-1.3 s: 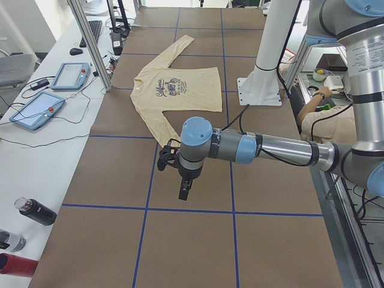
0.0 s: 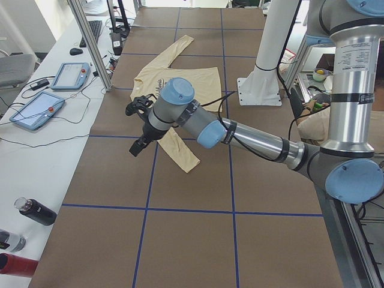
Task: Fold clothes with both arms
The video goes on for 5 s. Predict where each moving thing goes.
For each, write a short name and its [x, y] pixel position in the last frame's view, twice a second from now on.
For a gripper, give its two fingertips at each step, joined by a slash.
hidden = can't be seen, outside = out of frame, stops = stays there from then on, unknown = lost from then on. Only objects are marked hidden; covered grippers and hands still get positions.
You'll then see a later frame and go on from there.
robot's left gripper: [134, 154]/[150, 141] [120, 146]/[137, 133] [124, 145]/[140, 133] stops
robot's right gripper: [185, 0]/outside [184, 7]/[181, 2] [185, 24]/[183, 19] [186, 32]/[185, 27] [186, 36]/[186, 31] [187, 38]/[187, 34] [187, 38]/[187, 35] [187, 37]/[187, 35] [187, 37]/[187, 36] [184, 34]/[184, 34] [175, 31]/[175, 31]

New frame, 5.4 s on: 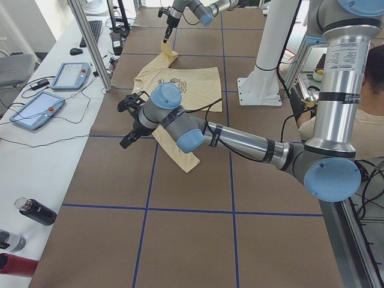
robot's left gripper: [125, 146]/[140, 133] [125, 147]/[140, 134] [124, 146]/[140, 133] [124, 146]/[140, 133] [125, 146]/[140, 133] [138, 140]/[150, 126] [161, 149]/[169, 135] [173, 161]/[179, 145] [180, 167]/[183, 153] [181, 171]/[183, 161] [183, 171]/[185, 162]
robot's right gripper: [165, 42]/[165, 42] [155, 63]/[155, 63] [153, 84]/[153, 84] [155, 93]/[156, 93] [150, 90]/[153, 84] [146, 67]/[149, 59] [163, 37]/[162, 30] [177, 22]/[175, 15] [183, 14]/[181, 9] stops

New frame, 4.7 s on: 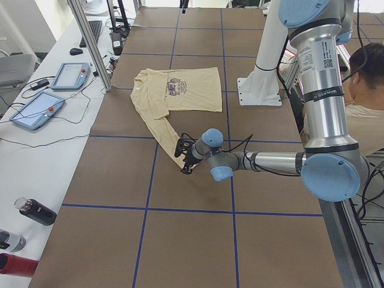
robot's left gripper: [182, 171]/[184, 161] [184, 172]/[186, 163] [185, 172]/[187, 164] [186, 173]/[188, 165] [186, 172]/[188, 165] [186, 165]/[186, 165] [184, 141]/[184, 141] [170, 95]/[170, 95] [160, 69]/[160, 69] [152, 53]/[152, 52] [152, 55]/[152, 55]

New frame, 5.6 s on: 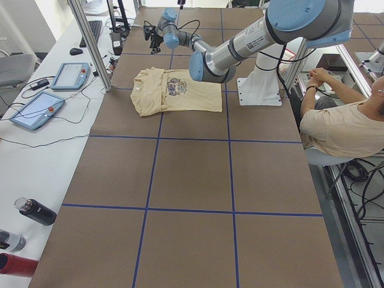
robot's left gripper: [152, 53]/[151, 49] [160, 56]/[160, 44] [168, 71]/[171, 59] [180, 91]/[184, 79] [195, 107]/[198, 95] [210, 112]/[211, 101] [217, 112]/[218, 104] [219, 112]/[219, 105] [219, 112]/[219, 107] [219, 112]/[219, 108] [219, 110]/[219, 110]
robot's right gripper: [181, 10]/[179, 5] [181, 12]/[179, 8] [186, 26]/[185, 22] [200, 47]/[199, 42] [205, 52]/[205, 47] stops

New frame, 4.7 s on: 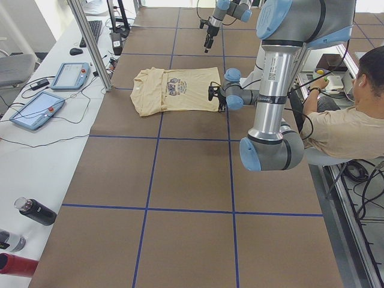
pale yellow long-sleeve shirt: [175, 91] [175, 90] [175, 90] [175, 90] [175, 89] [175, 89] [175, 89] [175, 89] [183, 86] [188, 85] [189, 87]
robot's left gripper: [219, 112]/[219, 109] [220, 108]/[220, 108] [220, 103]/[220, 103] [220, 102]/[220, 102] [221, 102]/[221, 102] [221, 102]/[221, 102] [222, 102]/[222, 102] [222, 102]/[222, 102] [224, 97]/[224, 97] [237, 82]/[237, 82] [241, 77]/[241, 77]
robot's right gripper: [206, 53]/[205, 47] [206, 53]/[205, 48] [208, 59]/[208, 53] [212, 66]/[211, 60] [214, 69]/[213, 66] [215, 70]/[215, 67] [216, 70]/[215, 67] [216, 68]/[216, 68] [219, 59]/[219, 59] [230, 45]/[230, 45] [228, 42]/[228, 42]

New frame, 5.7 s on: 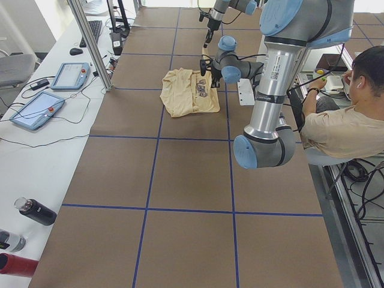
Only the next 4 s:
robot's left gripper: [211, 87]/[211, 87] [196, 84]/[196, 84] [182, 89]/[182, 89] [172, 99]/[172, 99] [169, 107]/[169, 107] [167, 107]/[168, 100] [176, 106]/[178, 94] [195, 111]/[197, 99] [202, 113]/[203, 104]
robot's right gripper: [204, 48]/[204, 48] [191, 48]/[191, 48] [183, 50]/[183, 50] [176, 57]/[176, 57] [174, 62]/[174, 61] [171, 62]/[172, 58] [171, 60]/[172, 53] stops

